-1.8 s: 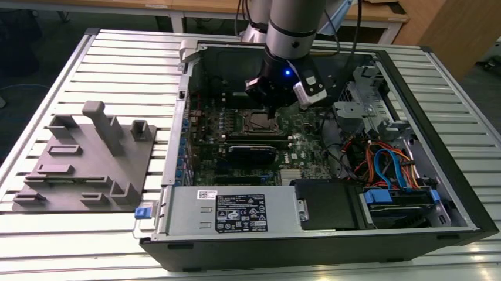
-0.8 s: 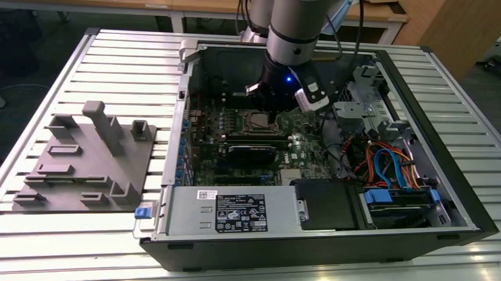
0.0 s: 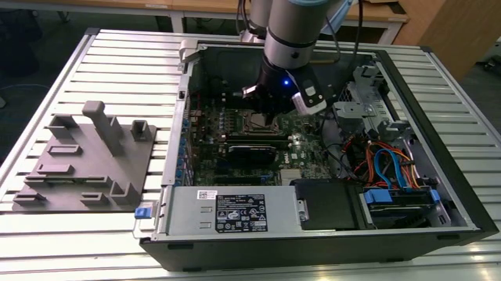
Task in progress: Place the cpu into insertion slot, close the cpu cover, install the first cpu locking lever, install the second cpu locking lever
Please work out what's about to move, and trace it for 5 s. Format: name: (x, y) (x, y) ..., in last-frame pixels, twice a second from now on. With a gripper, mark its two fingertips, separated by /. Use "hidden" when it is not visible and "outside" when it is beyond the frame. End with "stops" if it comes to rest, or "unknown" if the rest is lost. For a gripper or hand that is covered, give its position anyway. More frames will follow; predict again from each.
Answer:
gripper: (267, 127)/(267, 127) (264, 129)/(264, 129) (260, 131)/(260, 131) (257, 133)/(257, 133) (256, 134)/(255, 134) (252, 134)/(252, 134) (250, 135)/(250, 135) stops

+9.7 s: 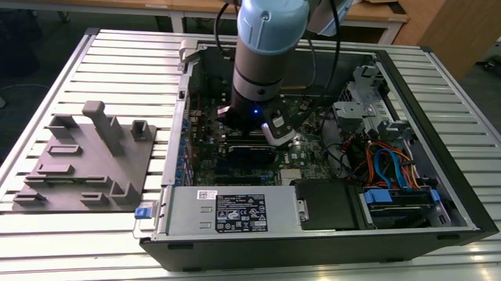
gripper: (244, 140)/(244, 140) (244, 140)/(244, 140) (243, 140)/(243, 140) (243, 139)/(243, 139) (242, 138)/(242, 138) (242, 137)/(242, 137) (241, 137)/(241, 137) (241, 136)/(241, 136) (240, 135)/(240, 135) (240, 133)/(240, 133) (240, 131)/(240, 131)

